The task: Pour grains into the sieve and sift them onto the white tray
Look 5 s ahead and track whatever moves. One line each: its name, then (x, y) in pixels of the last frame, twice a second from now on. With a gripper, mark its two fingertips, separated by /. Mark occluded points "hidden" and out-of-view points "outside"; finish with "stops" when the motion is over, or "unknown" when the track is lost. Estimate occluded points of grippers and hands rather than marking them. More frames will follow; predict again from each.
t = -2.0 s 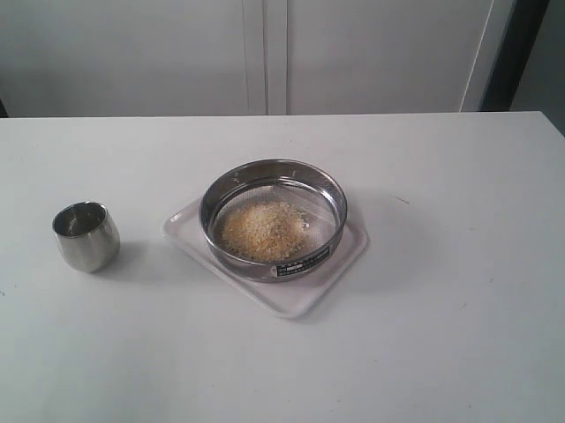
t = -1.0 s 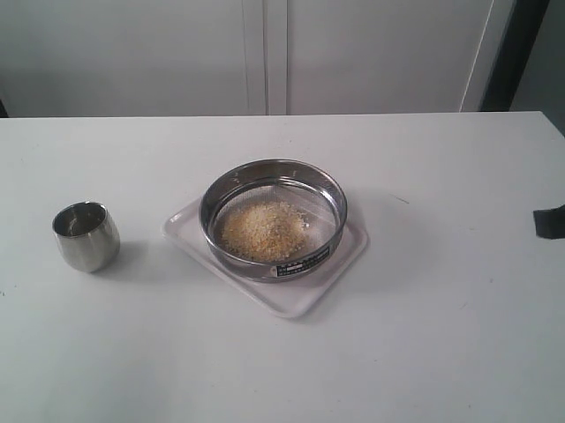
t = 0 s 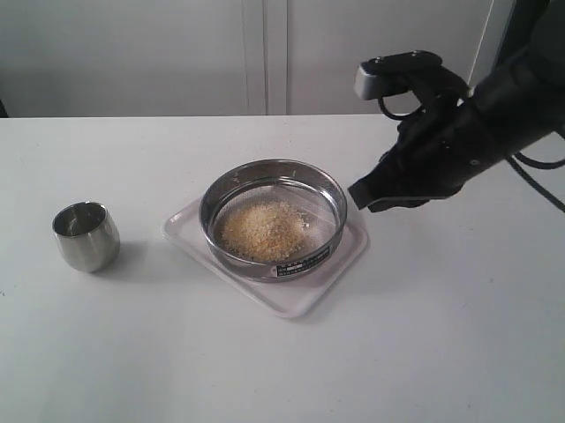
round metal sieve: (274, 220) (274, 220) (274, 220) (274, 220) (274, 220) (274, 219) (274, 218) (277, 211) (281, 204) (284, 197) (283, 190)
robot's right gripper: (369, 205)/(369, 204) (306, 172)/(348, 156) (304, 177)/(344, 165) (309, 196)/(345, 185) (318, 203)/(336, 198) (328, 200)/(331, 199) (328, 197)/(331, 197) (331, 188)/(334, 188) (337, 185)/(340, 185) (337, 175)/(340, 175) (331, 158)/(334, 158)

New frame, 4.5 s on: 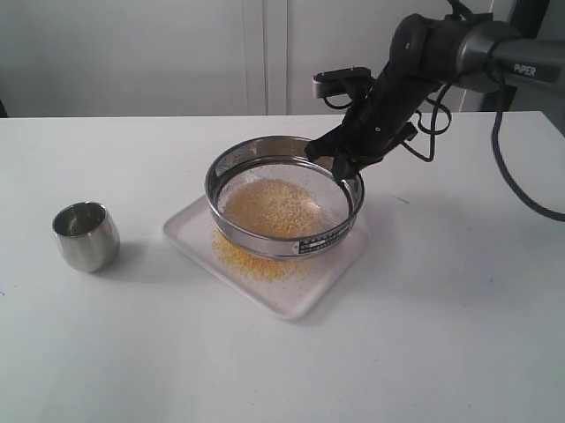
round metal sieve: (284, 197) (283, 190) (282, 182) (289, 182) (300, 190) (282, 185) (279, 195) (272, 196) (277, 203) (287, 211) (285, 197)
robot's right gripper: (337, 175)/(340, 175) (331, 158)/(334, 158) (329, 154)/(332, 154) (335, 161)/(338, 161) (346, 174)/(349, 174) (335, 176)/(337, 176) (333, 175)/(336, 175) (328, 192)/(330, 192) (321, 188)/(323, 188) (335, 186)/(337, 185) (331, 183)/(334, 182)

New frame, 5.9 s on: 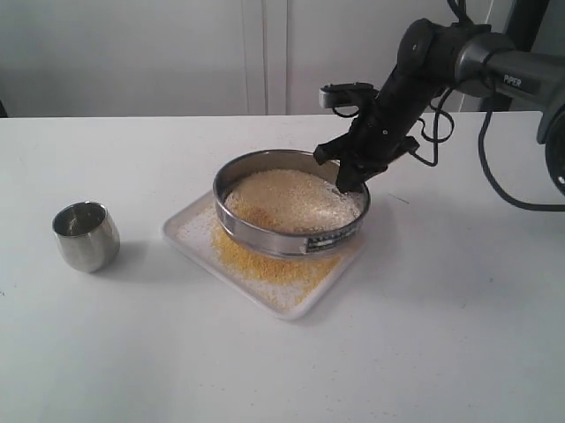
round metal sieve: (291, 204) (297, 221) (296, 215) (295, 209) (293, 199) (302, 195) (307, 190) (303, 182) (296, 171) (289, 172) (290, 185)
robot's right gripper: (340, 187)/(342, 187) (342, 199)/(344, 198) (331, 189)/(334, 188) (345, 193)/(348, 193) (336, 185)/(339, 185) (341, 188)/(343, 188) (354, 139)/(357, 138) (354, 148)/(356, 148) (351, 153)/(353, 152) (341, 164)/(344, 164) (339, 173)/(342, 172)

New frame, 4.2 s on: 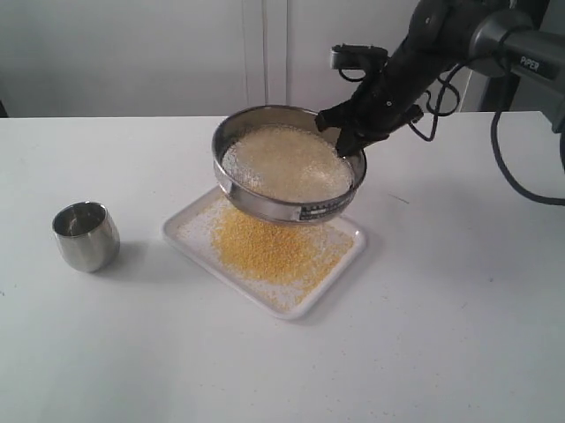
round metal sieve: (289, 165) (290, 177) (290, 189) (290, 192) (289, 195) (288, 197) (291, 198) (293, 197) (284, 190) (285, 195) (278, 192)
robot's right gripper: (339, 154)/(342, 154) (334, 169)/(337, 169) (334, 168)/(337, 168) (338, 180)/(341, 179) (322, 157)/(325, 156) (332, 160)/(335, 159) (325, 168)/(328, 167) (343, 167)/(345, 166) (336, 163)/(338, 162) (334, 165)/(336, 164) (318, 157)/(321, 156)

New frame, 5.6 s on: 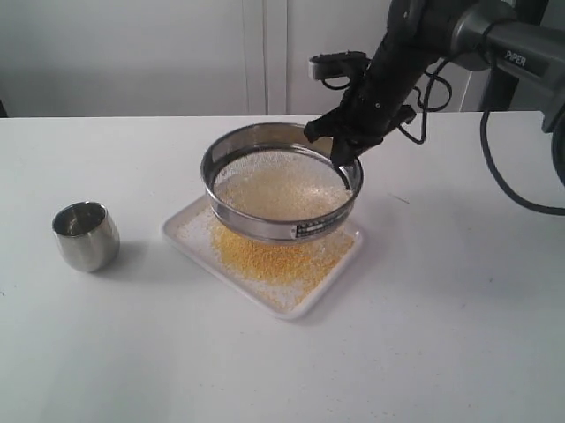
round metal sieve: (282, 182) (275, 197) (270, 192) (269, 196) (274, 194) (271, 205) (268, 203) (260, 197) (275, 201) (332, 164) (390, 136)
robot's right gripper: (333, 162)/(336, 161) (329, 170)/(331, 169) (325, 170)/(328, 169) (326, 170)/(329, 169) (331, 173)/(334, 172) (321, 181)/(323, 179) (311, 173)/(313, 172) (314, 174)/(317, 173) (324, 159)/(327, 158) (393, 142)/(396, 141) (454, 125)/(457, 125)

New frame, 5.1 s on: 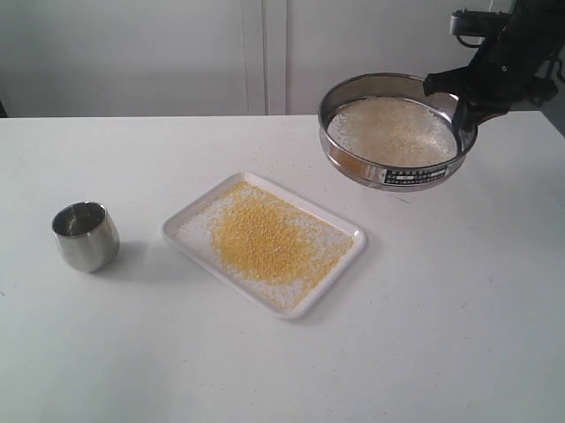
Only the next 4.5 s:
round metal sieve: (397, 132) (397, 161) (393, 174) (392, 181) stops
robot's right gripper: (457, 126)/(461, 127) (455, 164)/(458, 164) (450, 178)/(453, 178) (446, 182)/(449, 182) (429, 185)/(463, 189) (436, 149)/(470, 153) (456, 142)/(458, 142) (441, 127)/(441, 127) (389, 115)/(389, 115) (400, 110)/(400, 110)

